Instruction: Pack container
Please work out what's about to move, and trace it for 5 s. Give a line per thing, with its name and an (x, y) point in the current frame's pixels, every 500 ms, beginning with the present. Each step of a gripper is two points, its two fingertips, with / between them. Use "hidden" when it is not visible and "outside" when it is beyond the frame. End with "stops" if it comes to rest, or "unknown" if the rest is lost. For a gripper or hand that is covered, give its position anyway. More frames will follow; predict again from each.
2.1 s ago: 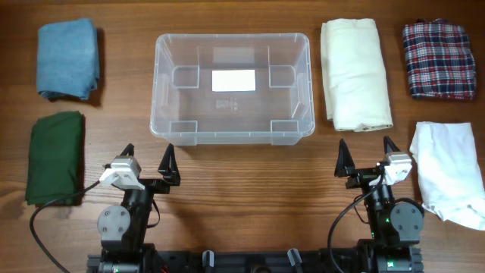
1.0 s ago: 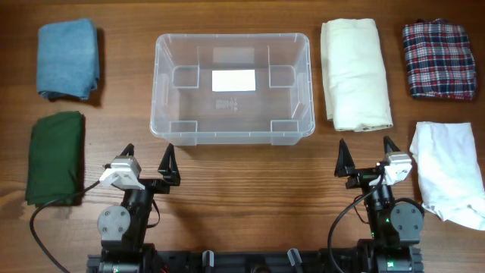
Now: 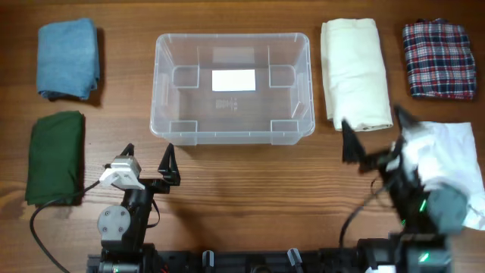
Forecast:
folded cream cloth: (355, 75) (355, 75) (355, 75) (355, 75) (355, 75) (355, 75) (355, 75) (352, 76) (343, 79) (347, 78) (385, 55)
robot's right gripper: (344, 118)/(391, 103) (338, 4)/outside (387, 37)/(418, 43) (366, 65)/(390, 71) (368, 60)/(391, 64) (365, 65)/(388, 71) (358, 62)/(374, 69) (358, 66)/(369, 71) (356, 75)/(356, 76) (357, 73)/(358, 74) (394, 38)/(396, 38)

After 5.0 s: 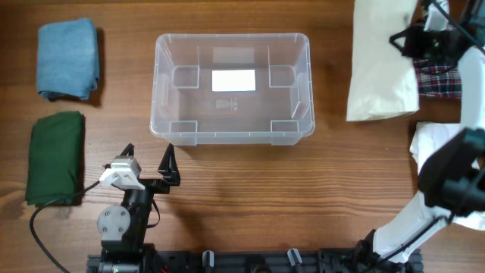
folded cream cloth: (385, 55) (362, 49) (320, 38) (259, 68) (234, 86) (227, 70) (228, 56) (230, 66) (230, 71) stops
robot's right gripper: (394, 38)/(396, 38) (366, 27)/(368, 26) (319, 20)/(321, 17) (245, 57)/(245, 54) (227, 73)/(227, 70) (217, 62)/(217, 59) (221, 46)/(221, 43) (225, 61)/(224, 59) (226, 64)/(226, 62) (226, 61)/(225, 59) (224, 67)/(222, 60)

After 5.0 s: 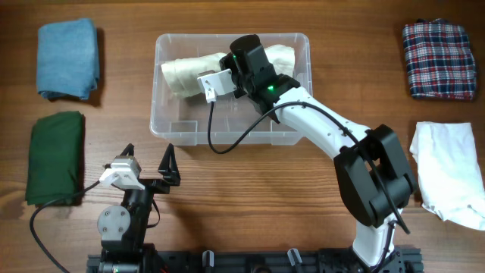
folded cream cloth: (229, 71) (229, 82) (230, 87) (230, 89) (230, 89) (230, 89) (230, 93) (231, 98) stops
robot's right gripper: (224, 67)/(222, 60) (219, 85)/(215, 57) (212, 67)/(213, 65) (229, 73)/(229, 73) (237, 62)/(237, 62) (235, 94)/(235, 94) (238, 113)/(238, 113) (242, 119)/(243, 119) (250, 86)/(250, 86) (269, 96)/(269, 96) (271, 104)/(271, 104)

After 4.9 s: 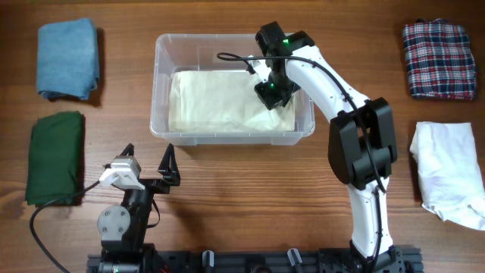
folded plaid cloth: (440, 60) (440, 60) (440, 60) (440, 60) (440, 60) (440, 60) (440, 60) (440, 60) (440, 60) (433, 58) (407, 50)
robot's right gripper: (270, 105)/(271, 104) (261, 81)/(261, 81) (241, 86)/(242, 86) (241, 93)/(241, 93) (254, 36)/(290, 10) outside (444, 7)/(482, 15) (463, 39)/outside (449, 57)/(480, 64) (437, 61)/(466, 68) (392, 48)/(420, 52)

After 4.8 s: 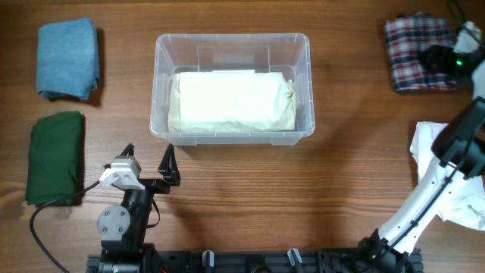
folded plaid cloth: (421, 53) (384, 45) (383, 47) (382, 50) (382, 52) (382, 52) (382, 52) (373, 50) (361, 49) (353, 54) (364, 58)
robot's right gripper: (415, 54)/(444, 59) (388, 47)/(410, 59) (387, 57)/(407, 76) (400, 56)/(422, 76) (405, 49)/(431, 65) (396, 51)/(420, 67) (396, 53)/(419, 67) (392, 45)/(408, 57) (368, 45)/(374, 49) (368, 49)/(369, 50) (371, 55)/(373, 56)

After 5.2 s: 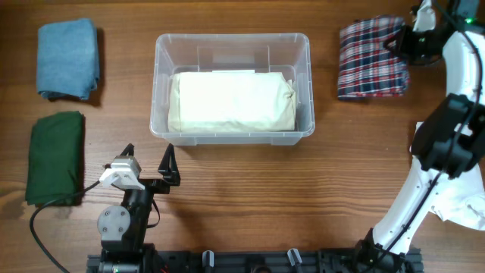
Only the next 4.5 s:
folded plaid cloth: (372, 58) (387, 42) (330, 31) (273, 19) (215, 43) (200, 60) (197, 61) (187, 74) (186, 84) (189, 89)
robot's right gripper: (387, 44)/(390, 45) (397, 24)/(400, 25) outside outside (220, 23)/(224, 25) (206, 41)/(211, 44) (202, 43)/(207, 46) (193, 59)/(197, 61) (191, 69)/(196, 71) (192, 70)/(209, 78)

